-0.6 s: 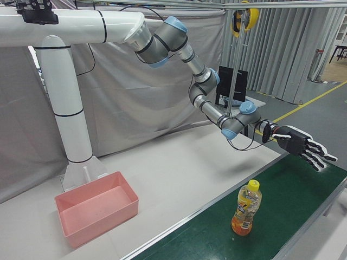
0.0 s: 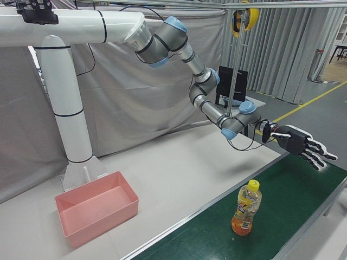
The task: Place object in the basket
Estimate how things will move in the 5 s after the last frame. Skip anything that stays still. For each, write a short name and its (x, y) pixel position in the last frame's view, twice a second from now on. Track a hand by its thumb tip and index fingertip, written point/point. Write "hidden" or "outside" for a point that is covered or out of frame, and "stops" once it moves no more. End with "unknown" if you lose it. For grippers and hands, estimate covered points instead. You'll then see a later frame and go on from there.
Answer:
yellow-capped drink bottle: (246, 209) (246, 209) (246, 209) (246, 209) (246, 209) (246, 209) (246, 209) (245, 210) (238, 205) (231, 200) (201, 200)
robot hand: (290, 136)/(337, 159) (273, 138)/(337, 162) (261, 145)/(333, 172) (253, 155)/(324, 188) (243, 166)/(315, 204) (232, 176)/(305, 218) (222, 186)/(294, 232) (216, 189)/(289, 239) (216, 191)/(266, 226) (215, 194)/(243, 213) (188, 196)/(204, 209)

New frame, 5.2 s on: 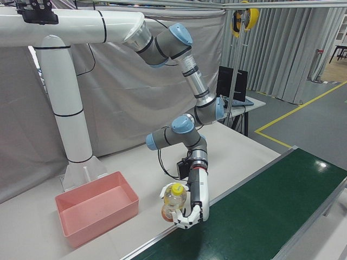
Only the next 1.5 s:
yellow-capped drink bottle: (174, 203) (152, 198) (129, 194) (105, 189)
robot hand: (161, 197)/(177, 211) (141, 192)/(153, 206) (120, 185)/(128, 202) (99, 178)/(101, 197)

